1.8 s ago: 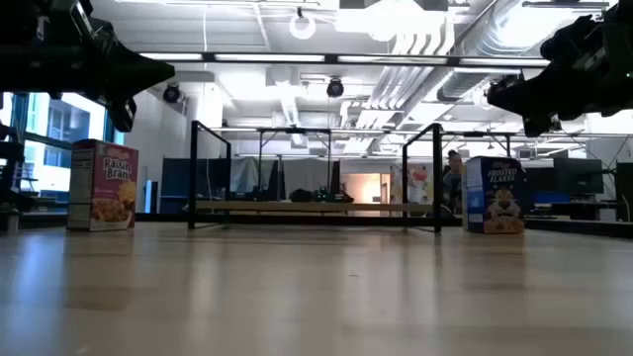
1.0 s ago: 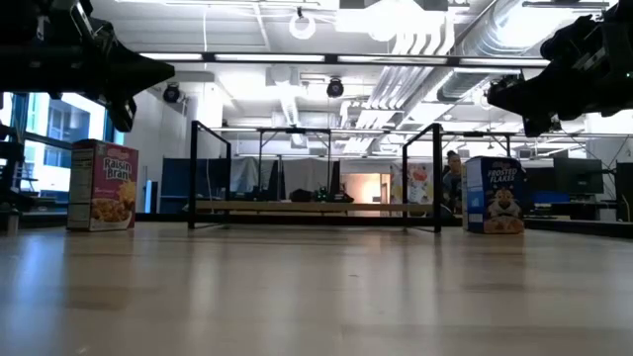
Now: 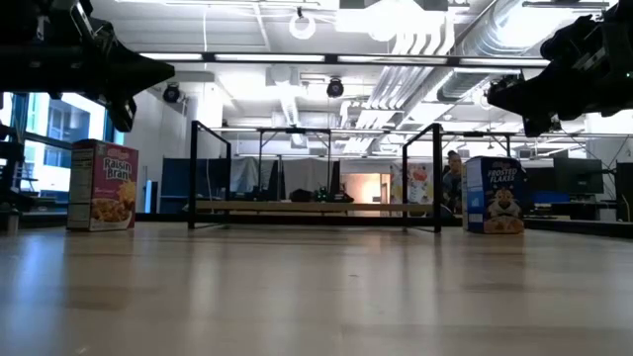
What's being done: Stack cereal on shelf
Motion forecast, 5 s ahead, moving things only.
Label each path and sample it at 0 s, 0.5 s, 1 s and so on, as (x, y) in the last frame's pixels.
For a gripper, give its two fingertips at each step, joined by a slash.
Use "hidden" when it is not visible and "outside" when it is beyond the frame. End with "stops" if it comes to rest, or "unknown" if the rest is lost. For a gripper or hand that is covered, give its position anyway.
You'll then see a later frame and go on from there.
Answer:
Raisin Bran cereal box: (103, 185) (103, 185) (103, 185) (103, 185) (103, 185) (103, 185) (103, 185) (106, 167) (151, 96) (229, 60) (263, 128)
robot's left gripper: (176, 74)/(176, 74) (176, 74)/(176, 74) (172, 4)/outside (146, 79)/(162, 63) (107, 139)/(135, 134) (93, 171)/(123, 166) (100, 173)/(126, 171) (107, 174)/(123, 172) (131, 74)/(139, 61) (256, 48)/(260, 40) (270, 122)/(269, 122)

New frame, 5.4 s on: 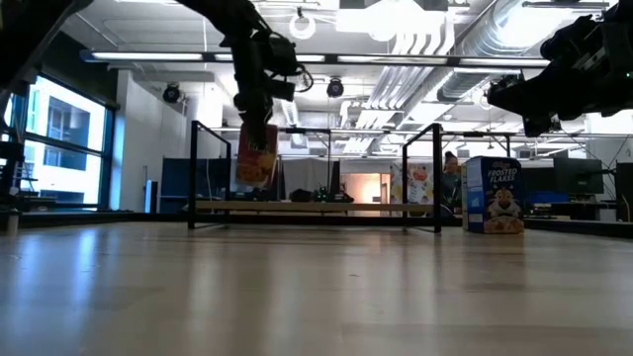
Raisin Bran cereal box: (256, 156) (253, 163) (253, 167) stops
robot's left gripper: (262, 146)/(261, 146) (260, 151)/(256, 152) (260, 160)/(257, 160) (259, 160)/(257, 160) (259, 160)/(256, 160) (269, 139)/(268, 138) (304, 56)/(308, 45) outside outside outside outside
robot's right gripper: (489, 101)/(489, 101) (489, 101)/(489, 101) (489, 101)/(489, 101) (489, 101)/(489, 101) (489, 101)/(489, 101) (489, 101)/(489, 101) (489, 101)/(489, 101) (489, 101)/(489, 101) (489, 101)/(489, 101) (492, 33)/(492, 33) (478, 18)/(480, 36)

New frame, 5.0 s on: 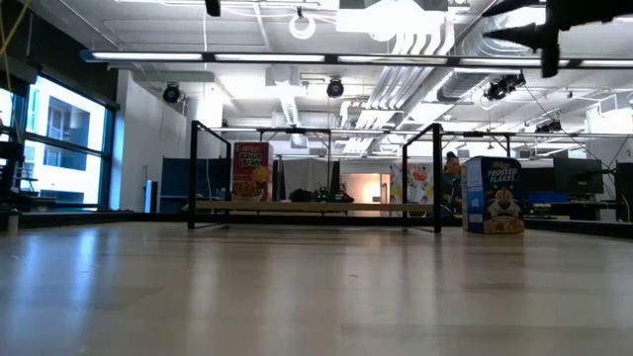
robot's right gripper: (478, 18)/(480, 36) (533, 95)/(527, 105) (509, 137)/(488, 134) (507, 158)/(485, 153) (509, 161)/(486, 157) (510, 161)/(489, 158) (509, 166)/(489, 163) (511, 165)/(498, 165) (513, 145)/(497, 148) (516, 163)/(498, 162) (516, 163)/(498, 162)

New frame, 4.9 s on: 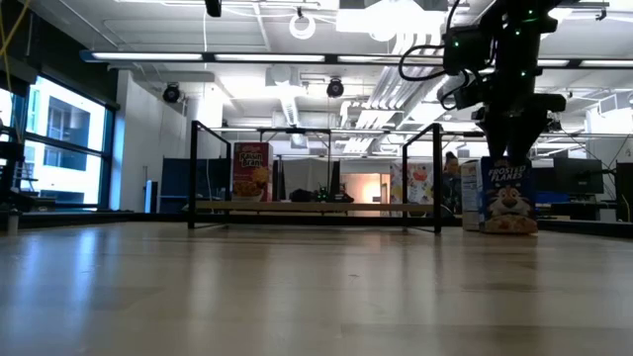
Frosted Flakes cereal box: (506, 195) (507, 195) (507, 195) (506, 195) (509, 195) (509, 195) (509, 195) (509, 195) (487, 134) (450, 99) (399, 125)
robot's right gripper: (514, 166)/(497, 164) (514, 158)/(497, 158) (517, 160)/(498, 160) (513, 167)/(495, 165) (518, 159)/(501, 158) (514, 159)/(502, 159) (507, 165)/(498, 163) (504, 181)/(496, 178) (516, 162)/(512, 164) (391, 23)/(391, 33) (370, 96)/(370, 97)

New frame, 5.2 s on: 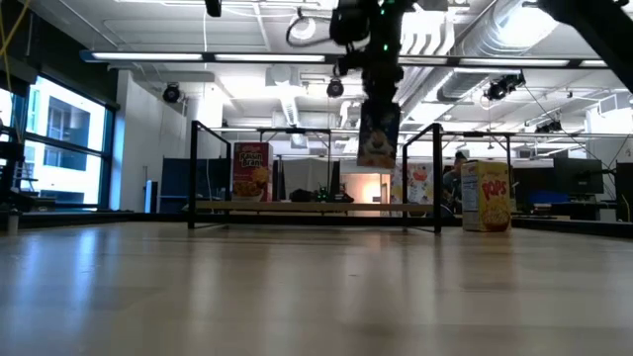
Frosted Flakes cereal box: (379, 135) (384, 154) (388, 168) stops
robot's right gripper: (376, 125)/(375, 125) (384, 149)/(382, 149) (382, 157)/(380, 156) (384, 157)/(382, 157) (386, 157)/(382, 156) (382, 131)/(381, 132) (364, 59)/(368, 77) outside/(402, 18) outside outside outside

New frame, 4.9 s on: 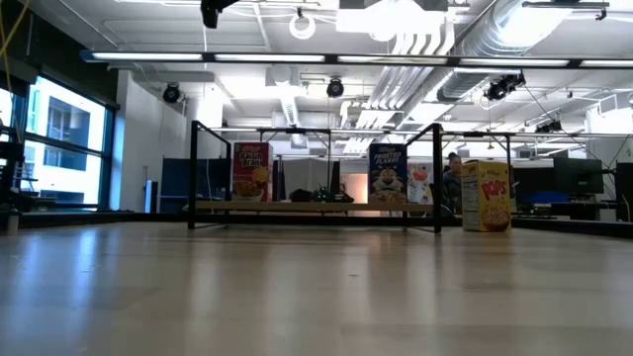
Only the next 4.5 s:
Frosted Flakes cereal box: hidden hidden hidden hidden hidden hidden hidden hidden (489, 30) (421, 69)
robot's right gripper: outside outside outside outside outside outside outside outside outside/(588, 1) (383, 47)/(381, 48)

